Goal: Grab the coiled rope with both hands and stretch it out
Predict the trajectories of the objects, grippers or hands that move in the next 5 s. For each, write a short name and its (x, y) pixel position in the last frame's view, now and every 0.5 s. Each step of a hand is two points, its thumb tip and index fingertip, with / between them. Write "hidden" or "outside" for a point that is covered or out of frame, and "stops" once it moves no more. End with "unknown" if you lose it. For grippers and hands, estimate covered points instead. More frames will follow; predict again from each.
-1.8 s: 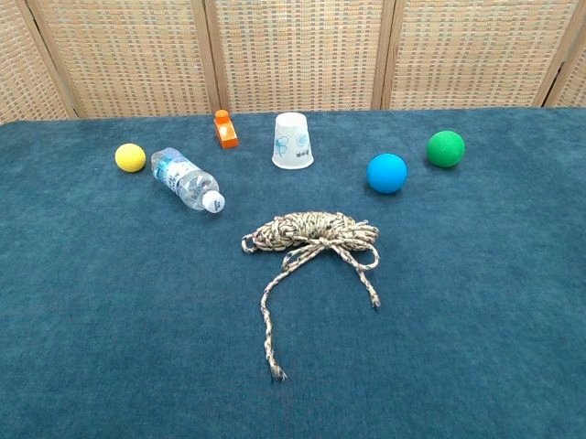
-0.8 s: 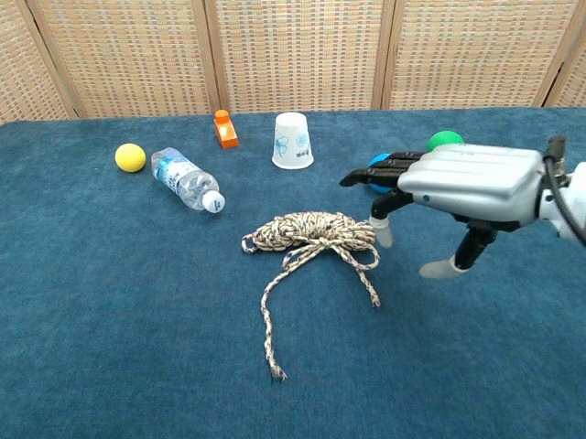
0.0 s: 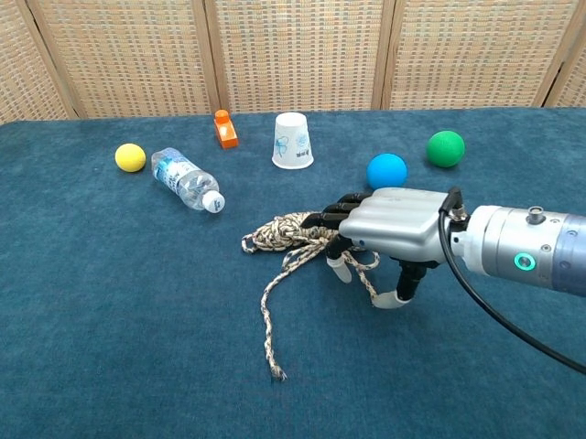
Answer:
left robot hand: outside outside outside outside outside (100, 264)/(152, 192) (182, 306)/(229, 259) (220, 330)/(260, 293) (236, 342)/(272, 312) (247, 351)/(280, 327) (260, 351)/(283, 336)
right robot hand: (375, 303)/(348, 281) (385, 310)/(361, 293) (380, 305)/(366, 292) (372, 292)/(368, 285) (369, 277)/(366, 271) (367, 270)/(364, 264) (365, 269)/(363, 263) (372, 267)/(369, 262) (376, 268)/(374, 262) (379, 269)/(377, 262) (382, 272)/(379, 266)

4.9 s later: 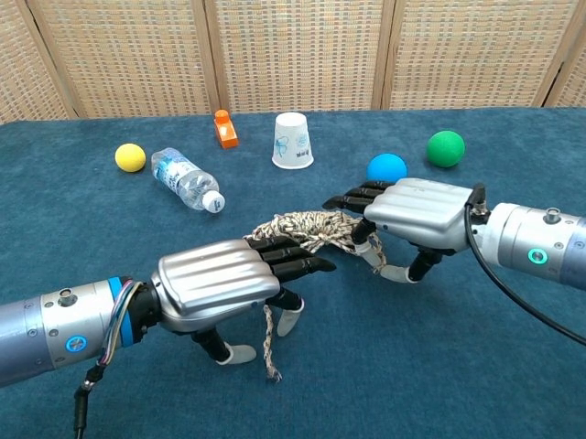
coiled beige speckled rope: (312, 238) (313, 239) (313, 239) (313, 239) (313, 238) (312, 238) (314, 237) (319, 234) (302, 237) (296, 247) (292, 252)
left robot hand: (255, 354)/(281, 335) (272, 345)/(287, 341) (273, 348)/(288, 345) (274, 350)/(287, 346) (268, 342)/(276, 338) (252, 323)/(256, 319) (186, 273)/(190, 268) (93, 226)/(97, 220) (31, 219)/(36, 213) (25, 228)/(48, 185) (19, 238)/(69, 138)
right robot hand: (381, 272)/(378, 265) (385, 272)/(382, 266) (388, 269)/(385, 263) (388, 269)/(385, 264) (390, 267)/(387, 262) (395, 263)/(392, 257) (411, 248)/(408, 242) (449, 227)/(446, 221) (510, 217)/(507, 211) (524, 220)/(494, 183) (529, 220)/(460, 135)

